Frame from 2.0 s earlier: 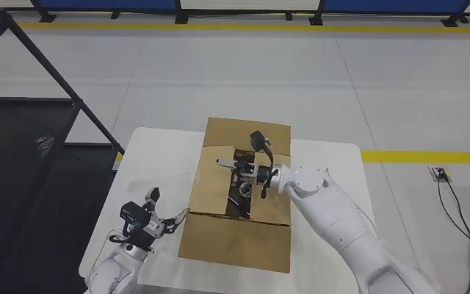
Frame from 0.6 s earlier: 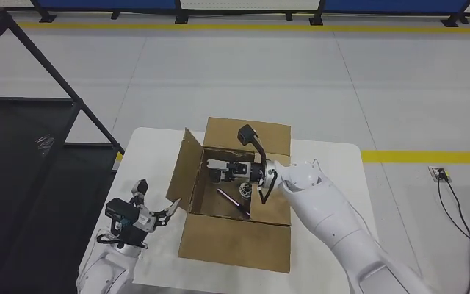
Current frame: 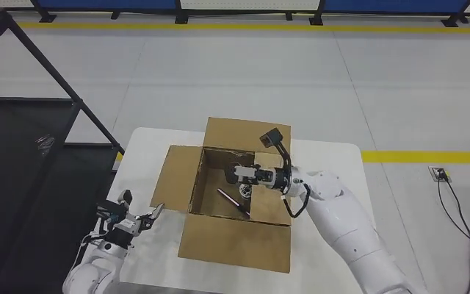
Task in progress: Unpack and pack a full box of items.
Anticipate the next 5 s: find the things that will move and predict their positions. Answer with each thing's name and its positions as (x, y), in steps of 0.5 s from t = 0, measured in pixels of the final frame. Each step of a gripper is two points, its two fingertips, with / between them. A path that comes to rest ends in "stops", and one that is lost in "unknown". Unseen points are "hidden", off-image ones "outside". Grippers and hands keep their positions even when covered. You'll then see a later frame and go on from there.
brown cardboard box: (240, 191) (240, 191) (240, 191) (240, 191) (240, 191) (241, 191) (242, 191) (243, 192) (251, 193) (256, 193) (256, 193)
round silver metal part: (246, 190) (246, 190) (246, 190) (246, 190) (246, 190) (246, 190) hidden hidden hidden hidden (261, 191)
metal rod with black band: (241, 205) (241, 205) (241, 205) (241, 205) (241, 205) (241, 205) (241, 205) (242, 206) (250, 205) (256, 205) (256, 205)
robot's left gripper: (124, 190)/(165, 205) (126, 188)/(165, 203) (114, 181)/(159, 198) (128, 166)/(179, 197) (214, 156)/(246, 194) (240, 172)/(263, 198) (254, 178)/(274, 201) (267, 172)/(287, 203) (290, 169)/(313, 208) (290, 164)/(312, 200) (264, 156)/(288, 196)
robot's right gripper: (237, 170)/(226, 172) (253, 181)/(236, 177) (258, 182)/(238, 178) (276, 191)/(252, 180) (321, 203)/(290, 187) (347, 198)/(313, 186) (347, 196)/(314, 186) (348, 196)/(314, 186) (387, 195)/(344, 180) (385, 197)/(343, 184) (374, 194)/(333, 183)

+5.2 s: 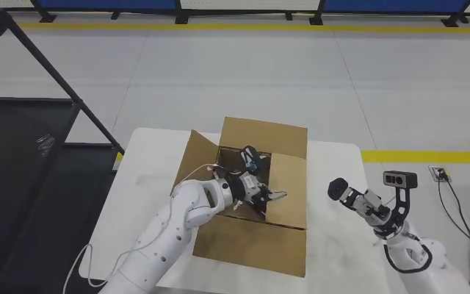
robot's left gripper: (263, 157)/(287, 197) (254, 154)/(282, 181) (260, 184)/(279, 180) (271, 191)/(288, 184) (287, 180)/(301, 177) (310, 184)/(330, 186) (317, 191)/(344, 196) (316, 191)/(348, 199) (323, 185)/(354, 192) (304, 141)/(324, 144) (234, 124)/(240, 132)
robot's right gripper: (370, 193)/(330, 183) (358, 185)/(320, 179) (356, 181)/(318, 177) (357, 178)/(319, 175) (373, 175)/(330, 169) (433, 197)/(380, 177) (458, 218)/(403, 196) (446, 217)/(394, 197) (446, 216)/(395, 196) (399, 199)/(367, 181) (332, 174)/(323, 164)

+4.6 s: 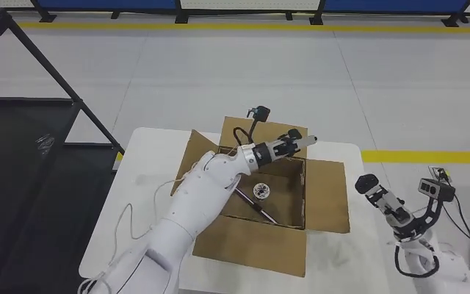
brown cardboard box: (256, 193) (256, 193) (256, 193) (256, 193) (256, 193) (253, 193) (248, 192) (242, 191) stops
round silver metal part: (261, 191) (261, 191) (261, 191) hidden hidden hidden hidden hidden (246, 190) stops
metal rod with black band: (256, 205) (256, 205) (256, 205) (256, 205) (256, 205) (253, 205) (249, 205) (242, 204) stops
robot's left gripper: (298, 136)/(316, 139) (220, 127)/(225, 136) (150, 143)/(139, 153) (102, 163)/(77, 177) (108, 166)/(85, 180) (98, 167)/(74, 178) (94, 167)/(71, 175) (90, 167)/(66, 174) (105, 165)/(84, 171) (111, 164)/(92, 171) (121, 165)/(105, 170)
robot's right gripper: (389, 194)/(361, 177) (332, 174)/(323, 164) (280, 181)/(282, 171) (216, 182)/(232, 179) (208, 183)/(225, 180) (200, 176)/(219, 178) (189, 178)/(208, 179) (179, 178)/(200, 178) (193, 184)/(219, 170) (206, 183)/(233, 168) (216, 191)/(242, 174)

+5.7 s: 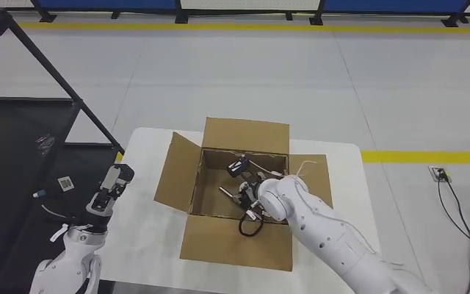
round silver metal part: (246, 190) (246, 190) (243, 184) (283, 188) (324, 192) (348, 195) stops
robot's right gripper: (232, 200)/(262, 177) (234, 199)/(261, 180) (236, 187)/(248, 179) (247, 178)/(263, 169) (318, 180)/(339, 181) (344, 193)/(362, 199) (339, 194)/(356, 199) (332, 188)/(370, 202) (299, 157)/(352, 159) (228, 181)/(262, 155) (225, 205)/(254, 178)

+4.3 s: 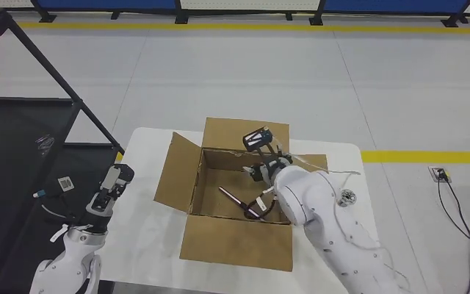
metal rod with black band: (242, 204) (242, 204) (242, 204) (242, 204) (242, 204) (242, 204) (243, 204) (243, 200) (244, 192) (271, 182) (339, 196)
robot's right gripper: (242, 171)/(283, 150) (225, 198)/(255, 170) (224, 205)/(253, 179) (224, 207)/(253, 181) (233, 215)/(258, 188) (238, 209)/(248, 198) (240, 211)/(248, 202) (241, 203)/(242, 202) (238, 193)/(239, 192) (262, 178)/(263, 177) (342, 199)/(343, 199)

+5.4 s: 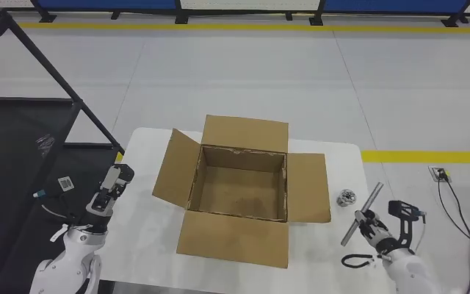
metal rod with black band: (362, 214) (359, 213) (358, 214) (355, 215) (352, 216) stops
robot's right gripper: (358, 212)/(360, 212) (357, 210)/(358, 210) (356, 212)/(356, 212) (353, 213)/(354, 214) (349, 212)/(358, 216) (346, 199)/(374, 208) (322, 200)/(356, 193) (313, 190)/(342, 191) (302, 184)/(326, 188) (291, 187)/(316, 190) (305, 183)/(333, 188)

